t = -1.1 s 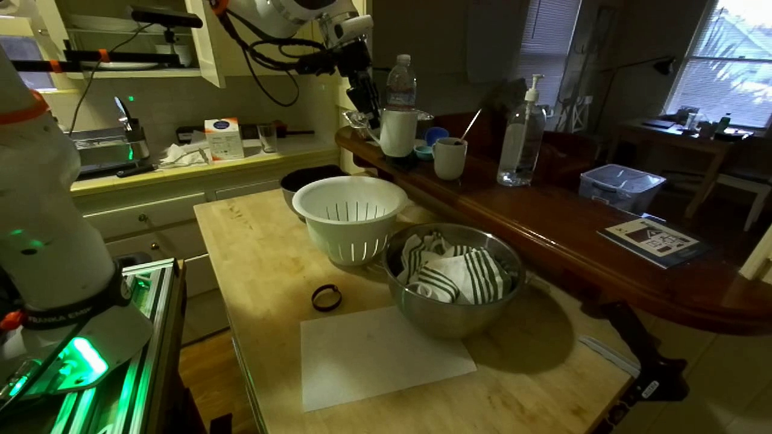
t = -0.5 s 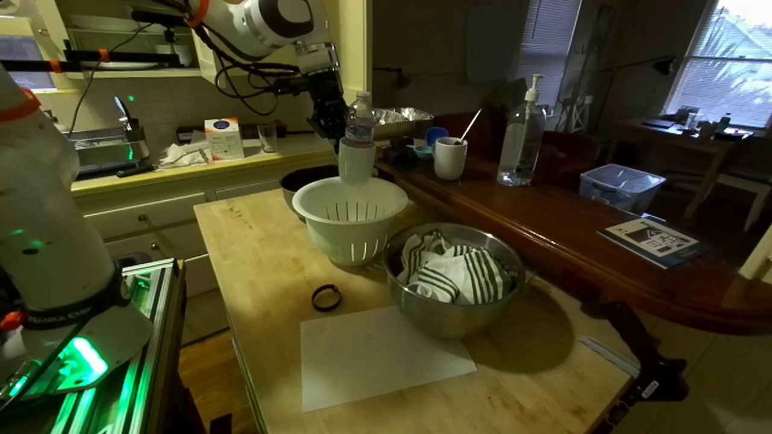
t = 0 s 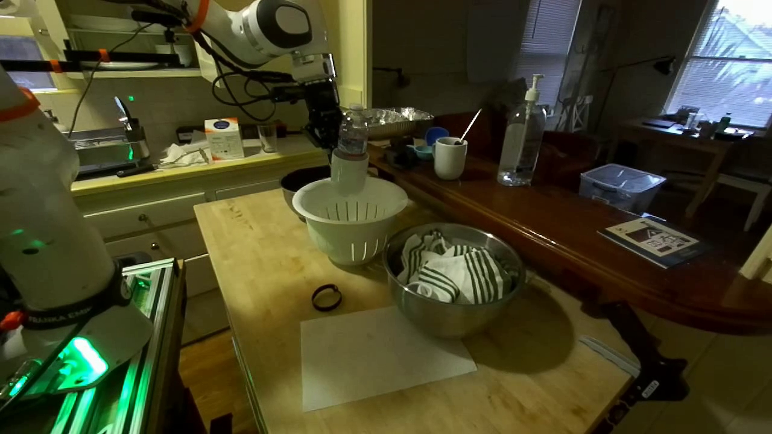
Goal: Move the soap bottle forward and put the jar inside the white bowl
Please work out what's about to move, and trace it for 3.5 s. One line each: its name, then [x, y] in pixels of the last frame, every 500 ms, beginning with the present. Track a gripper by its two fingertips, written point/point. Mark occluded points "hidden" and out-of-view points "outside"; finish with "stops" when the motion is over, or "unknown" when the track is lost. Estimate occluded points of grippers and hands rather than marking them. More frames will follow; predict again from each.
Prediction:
white mug: [349, 175] [350, 194] [354, 204] [358, 214] [357, 222] [353, 229] [348, 232] [345, 232]
clear plastic water bottle: [351, 147] [354, 170] [359, 180] [363, 190] [361, 197] [356, 204] [349, 209] [344, 209]
gripper: [335, 164]/[340, 162] [337, 183]/[342, 182] [337, 199]/[342, 198] [348, 202]/[352, 200] [348, 203]/[352, 201] [346, 210]/[350, 209] [339, 214]/[344, 212] [326, 212]/[347, 205]

